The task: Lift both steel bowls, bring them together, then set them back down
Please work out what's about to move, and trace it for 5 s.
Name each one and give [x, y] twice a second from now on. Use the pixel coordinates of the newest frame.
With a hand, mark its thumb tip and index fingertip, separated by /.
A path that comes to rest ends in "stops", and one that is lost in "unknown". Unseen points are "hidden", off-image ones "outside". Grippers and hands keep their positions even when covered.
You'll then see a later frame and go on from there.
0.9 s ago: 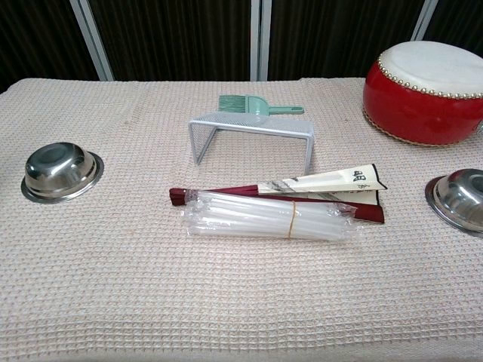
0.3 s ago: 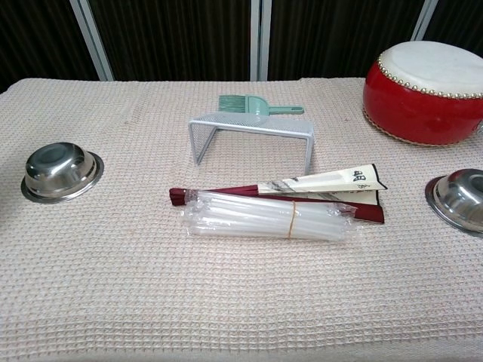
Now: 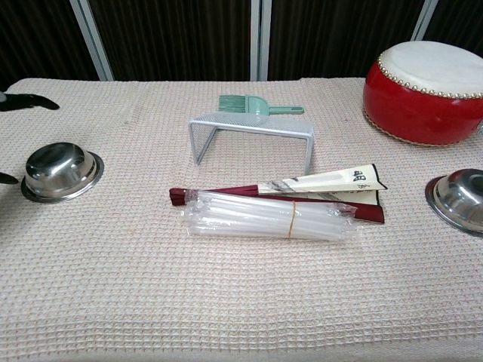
steel bowl: [62, 172] [64, 171] [63, 169] [51, 93] [44, 53] hidden hidden hidden hidden [24, 91] [41, 142]
steel bowl: [466, 202] [466, 202] [466, 201] [474, 154] [442, 77] [324, 12] [231, 8] [196, 2] hidden [432, 100] [478, 165]
left robot hand: [17, 181]/[59, 107] [53, 191]/[93, 133] [59, 193]/[90, 147] [50, 127]/[71, 61] [45, 92]/[60, 15] outside outside outside outside [18, 131]/[39, 53] [33, 174]/[61, 113]
right robot hand: outside outside [477, 222]/[460, 167] outside outside [334, 1]/[335, 0] [248, 0]/[238, 0] [212, 0]/[201, 0] [244, 0]/[232, 0] [379, 87]/[377, 38] outside

